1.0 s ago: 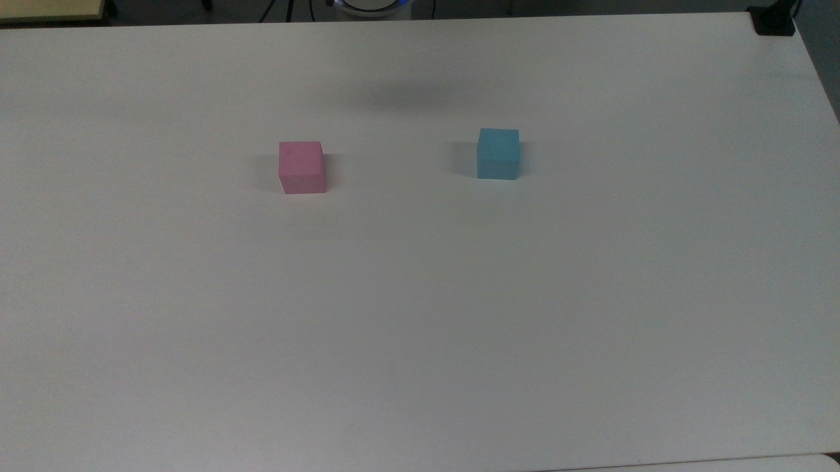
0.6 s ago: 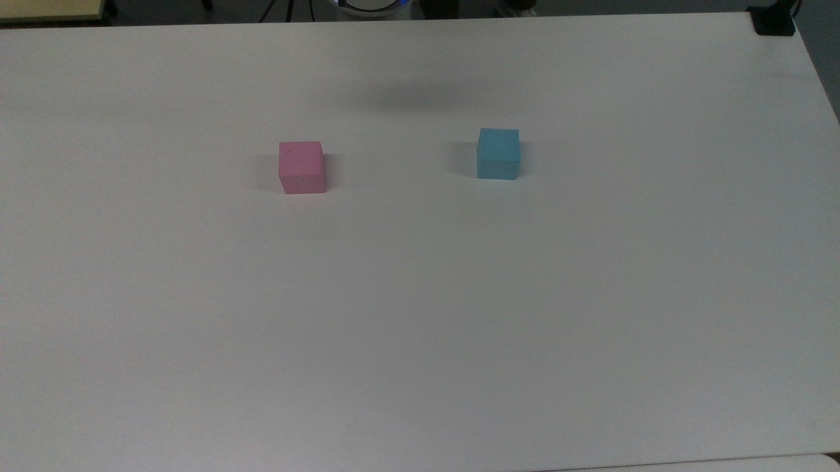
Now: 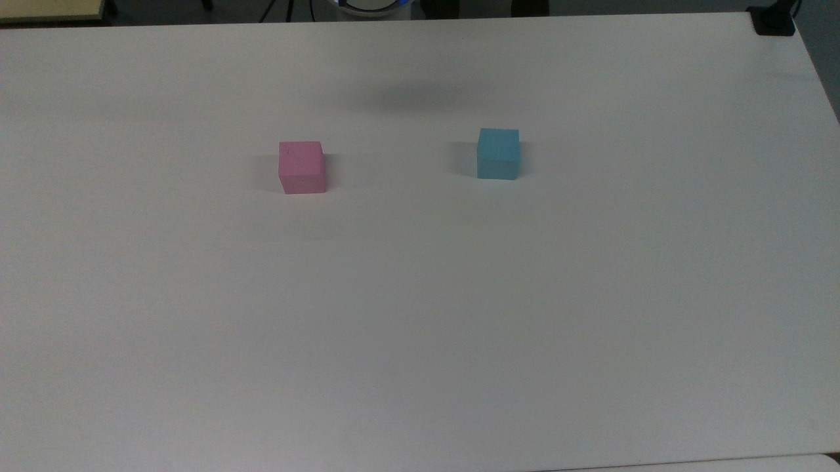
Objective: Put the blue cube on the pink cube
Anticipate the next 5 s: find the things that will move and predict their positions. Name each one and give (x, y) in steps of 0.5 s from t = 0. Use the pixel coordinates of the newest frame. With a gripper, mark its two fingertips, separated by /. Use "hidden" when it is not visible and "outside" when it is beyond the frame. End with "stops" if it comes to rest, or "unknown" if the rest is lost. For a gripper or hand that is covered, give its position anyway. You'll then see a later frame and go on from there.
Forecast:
blue cube: (499, 153) (499, 153) (499, 153) (499, 153) (499, 153) (499, 153) (499, 153) (499, 153) (490, 155) (428, 132) (351, 118)
black two-finger gripper: outside outside outside (381, 52)/(447, 28) (455, 94)/(519, 80) (458, 119)/(519, 120) (465, 137)/(524, 143) (469, 146)/(524, 151) (471, 151)/(511, 152) (407, 127)/(450, 128) (328, 113)/(374, 115)

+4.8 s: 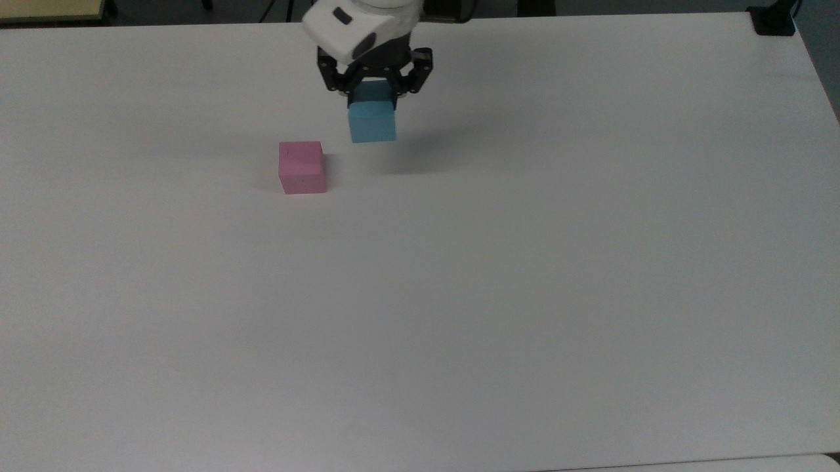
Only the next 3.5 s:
blue cube: (371, 111) (325, 126) (296, 138) (299, 146) stops
black two-finger gripper: (349, 108)/(395, 109) (302, 121)/(347, 123) (272, 133)/(316, 136) (271, 141)/(320, 144) (256, 119)/(324, 127) (244, 85)/(315, 98) outside outside

